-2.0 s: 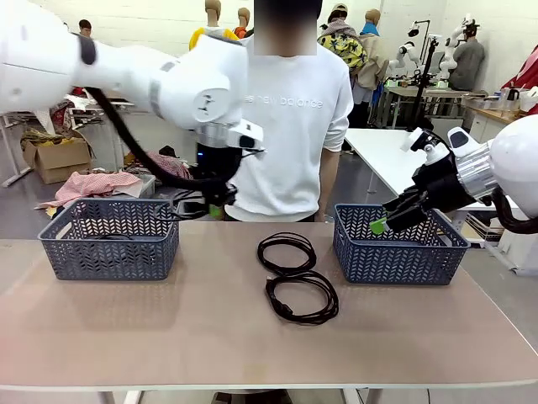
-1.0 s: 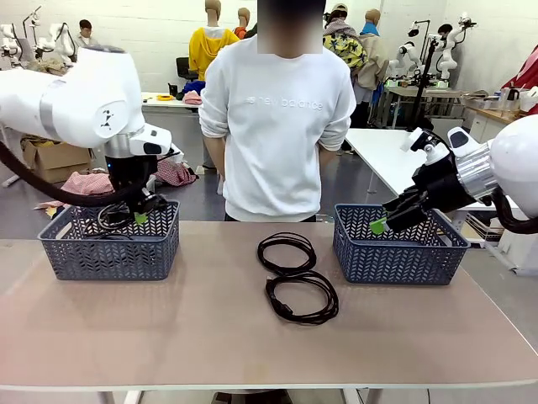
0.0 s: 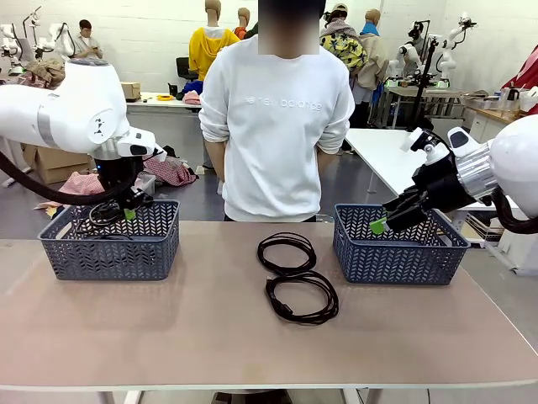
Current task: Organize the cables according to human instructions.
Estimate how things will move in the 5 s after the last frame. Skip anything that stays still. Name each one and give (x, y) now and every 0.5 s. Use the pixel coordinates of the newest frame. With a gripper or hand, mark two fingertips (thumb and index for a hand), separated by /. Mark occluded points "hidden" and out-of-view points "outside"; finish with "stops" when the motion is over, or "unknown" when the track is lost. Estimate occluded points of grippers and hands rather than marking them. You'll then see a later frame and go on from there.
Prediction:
thin coiled black cable: (102, 216) (108, 221) (120, 238) (124, 246) stops
robot's left gripper: (131, 218)/(126, 215) (136, 215)/(131, 212) (141, 216)/(126, 206) (144, 214)/(122, 201) (150, 213)/(126, 202) (149, 213)/(125, 201) (169, 210)/(146, 197) (196, 230)/(176, 214) (199, 254)/(182, 235) stops

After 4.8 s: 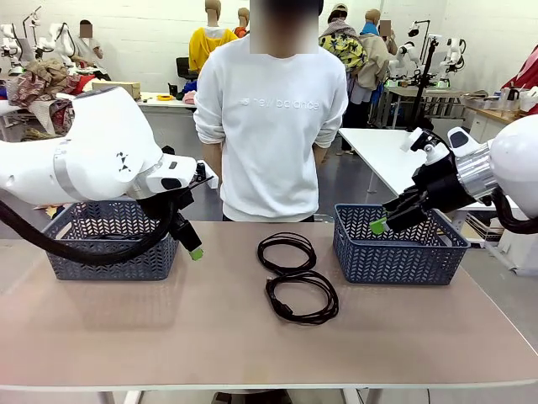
hand on the right: outside (318, 222)/(324, 232) (346, 214)/(356, 223) (368, 207)/(381, 216) (366, 205)/(379, 214) (369, 200)/(381, 211) outside outside outside outside outside
robot's right gripper: (382, 212)/(370, 229) (382, 212)/(370, 229) (382, 212)/(370, 229) (382, 212)/(370, 229) (382, 212)/(370, 229) (363, 224)/(347, 240) (336, 248)/(315, 263) (323, 265)/(300, 281) (322, 266)/(299, 281) (320, 274)/(296, 288) (303, 286)/(276, 297)

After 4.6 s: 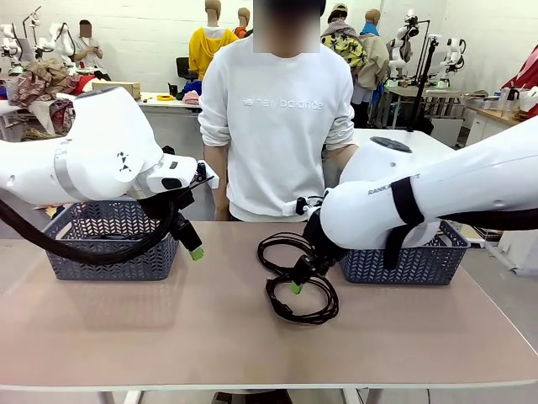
large coiled black cable: (302, 297) (302, 297) (302, 297) (302, 297) (302, 297) (302, 297) (302, 297) (303, 291) (304, 285) (304, 275) (316, 244)
robot's right gripper: (318, 277)/(293, 290) (299, 288)/(272, 298) (292, 290)/(264, 302) (289, 291)/(261, 302) (288, 294)/(259, 305) (288, 294)/(260, 305) (280, 298)/(265, 304) (273, 302)/(272, 302) (274, 302)/(271, 303) (277, 291)/(274, 293) (297, 269)/(295, 271)

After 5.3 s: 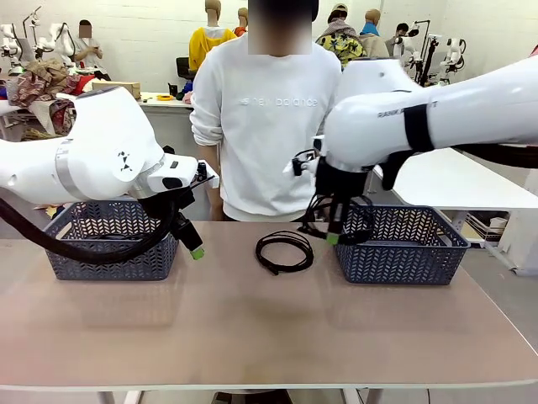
large coiled black cable: (337, 219) (371, 205) (376, 203) (381, 201) (391, 206) (396, 218) (391, 239) (388, 251) stops
robot's right gripper: (328, 243)/(327, 245) (370, 228)/(371, 230) (385, 222)/(385, 224) (382, 222)/(382, 224) (390, 225)/(391, 227) (396, 236)/(398, 238) (394, 238)/(397, 243) (390, 228)/(396, 242) (390, 223)/(399, 243) stops

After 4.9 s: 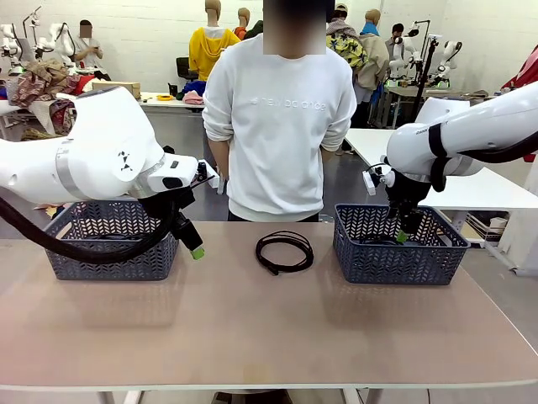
hand on the left: outside outside outside outside outside (224, 212)/(222, 218) (220, 218)/(216, 226) (215, 221)/(210, 230) (213, 221)/(209, 230) (217, 221)/(213, 230) (222, 221)/(218, 230)
hand on the right: outside outside outside outside outside (330, 215)/(337, 225) (359, 192)/(371, 203) (369, 185)/(385, 197) (367, 188)/(383, 202) (369, 187)/(385, 201) (372, 187)/(387, 200)
robot's right gripper: (390, 222)/(398, 241) (390, 208)/(393, 228) (386, 212)/(384, 232) (376, 219)/(372, 242) (376, 222)/(372, 245) (376, 222)/(372, 245) (376, 222)/(372, 245) (376, 222)/(372, 245) (376, 222)/(372, 245) (371, 221)/(367, 243) (335, 211)/(324, 227)

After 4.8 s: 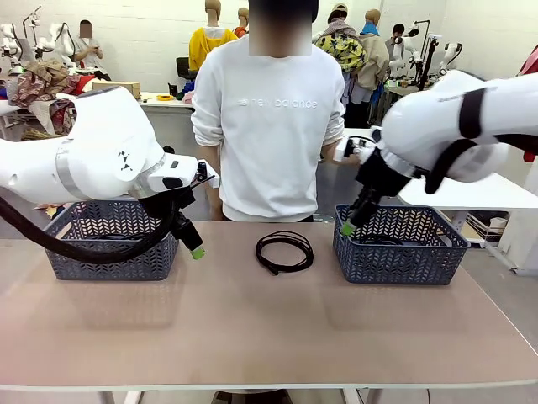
robot's right gripper: (351, 214)/(342, 233) (322, 210)/(309, 224) (310, 215)/(295, 228) (309, 216)/(293, 228) (308, 218)/(291, 230) (289, 228)/(267, 237) (284, 237)/(259, 246) (280, 245)/(255, 255) (276, 251)/(251, 261) (273, 251)/(249, 261) (271, 256)/(252, 263)

